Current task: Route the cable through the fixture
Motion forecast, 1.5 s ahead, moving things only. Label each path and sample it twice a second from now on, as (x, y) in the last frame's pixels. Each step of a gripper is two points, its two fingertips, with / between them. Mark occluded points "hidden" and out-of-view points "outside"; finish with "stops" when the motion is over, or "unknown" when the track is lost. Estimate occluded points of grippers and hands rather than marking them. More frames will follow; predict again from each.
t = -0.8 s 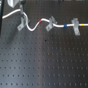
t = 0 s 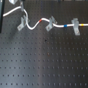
white cable with colored bands: (39, 22) (38, 23) stops
robot gripper: (23, 11)/(23, 9) (21, 10)/(22, 8) (21, 10)/(22, 8) (20, 10)/(22, 9)

